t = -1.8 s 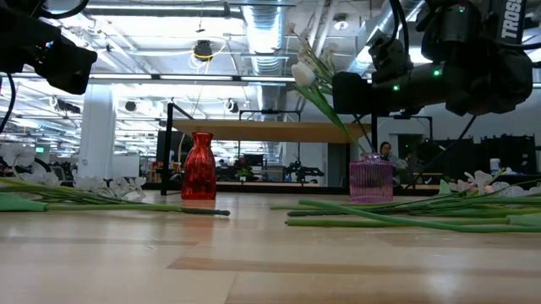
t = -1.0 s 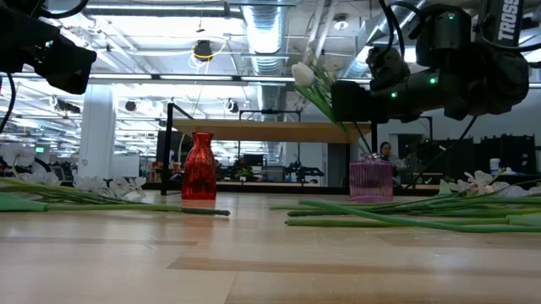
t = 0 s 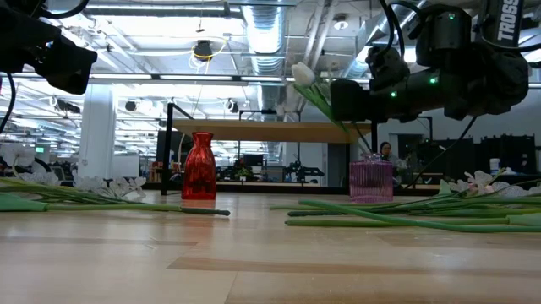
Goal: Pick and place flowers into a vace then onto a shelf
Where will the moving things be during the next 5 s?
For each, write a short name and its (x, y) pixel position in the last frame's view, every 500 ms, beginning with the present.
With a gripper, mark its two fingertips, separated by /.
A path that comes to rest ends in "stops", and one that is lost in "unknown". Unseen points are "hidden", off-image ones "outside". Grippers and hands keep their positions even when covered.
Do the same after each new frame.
white blossom sprig: (320, 106) (305, 116) (296, 116) stops
robot's right gripper: (338, 111)/(343, 111) (338, 111)/(343, 111) (338, 109)/(344, 110) (343, 74)/(348, 75) (317, 23)/(322, 24) outside/(290, 3) (274, 49)/(278, 53) (268, 46)/(277, 56) (262, 71)/(270, 77) (272, 84)/(280, 89) (270, 96)/(277, 100)

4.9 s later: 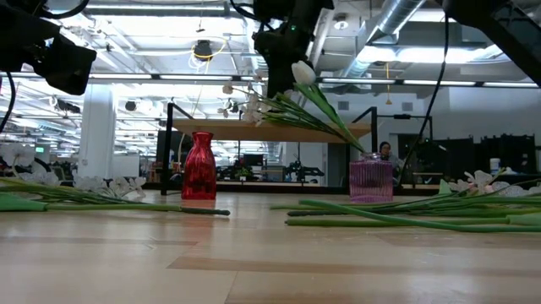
white blossom sprig: (296, 116) (299, 116) (303, 115) (309, 108) (311, 96) (317, 72) (327, 54) (339, 49) (350, 47) (359, 48) (357, 84)
robot's left gripper: (93, 53)/(60, 32) (93, 53)/(60, 32) (93, 53)/(60, 32) (93, 53)/(60, 32) (92, 53)/(58, 31) (92, 53)/(58, 31) (91, 52)/(56, 30) (91, 47)/(57, 24) (92, 43)/(58, 19) stops
robot's right gripper: (270, 96)/(278, 100) (278, 100)/(279, 100) (284, 100)/(285, 100) (288, 86)/(288, 86) (295, 77)/(295, 77) (304, 45)/(304, 45) (304, 16)/(304, 16) (342, 9)/(342, 9) (359, 13)/(359, 13) (368, 21)/(368, 21) (373, 64)/(373, 64)

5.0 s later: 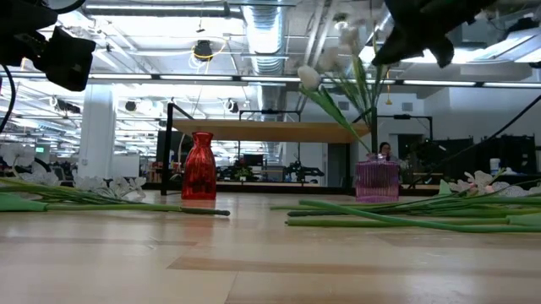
white blossom sprig: (357, 84) (359, 78) (362, 74) (363, 70) (373, 69) (377, 69) (382, 69) (388, 69) stops
white and blue tulip: (336, 114) (341, 109) (354, 101) (376, 103) (382, 104) stops
purple ribbed glass vase: (377, 180) (370, 180) (354, 180) (344, 180) stops
robot's left gripper: (92, 43)/(57, 19) (92, 43)/(57, 20) (91, 44)/(57, 20) (92, 43)/(57, 20) (92, 43)/(57, 20) (92, 43)/(57, 20) (91, 43)/(57, 20) (91, 43)/(56, 19) (91, 40)/(57, 16) (93, 34)/(59, 8) (93, 34)/(59, 8)
robot's right gripper: (373, 64)/(373, 64) (377, 75)/(377, 75) (377, 76)/(377, 76) (367, 53)/(370, 56) (360, 55)/(368, 63) (369, 42)/(374, 50) (395, 36)/(399, 44) (392, 10)/(396, 21) outside outside outside

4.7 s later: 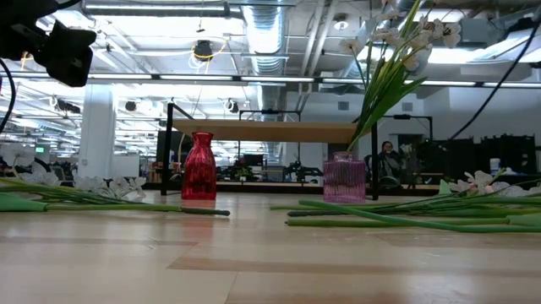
robot's left gripper: (93, 34)/(59, 8) (93, 34)/(59, 8) (97, 34)/(66, 8) (97, 34)/(65, 8) (100, 38)/(72, 11) (111, 51)/(92, 25) (108, 60)/(90, 32) (110, 61)/(93, 34) (114, 61)/(97, 40) (89, 34)/(55, 3) (100, 22)/outside

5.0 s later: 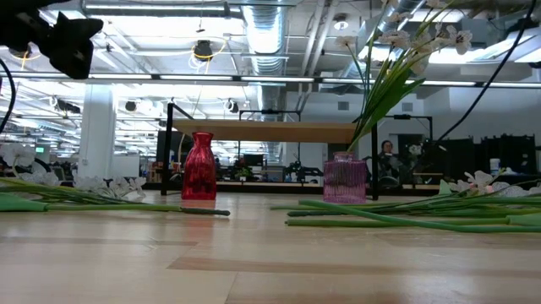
flower with long curved green stem: (427, 224) (427, 224) (427, 224) (427, 224) (427, 224) (427, 224) (427, 223) (426, 224) (425, 191) (429, 86) (436, 8)
robot's left gripper: (100, 22)/outside (100, 24)/outside (100, 24)/outside (96, 21)/outside (86, 14)/outside (74, 6)/outside (76, 7)/outside (76, 7)/outside (76, 8)/outside outside outside
robot's right gripper: outside outside outside outside/(518, 95) outside outside outside outside outside outside outside

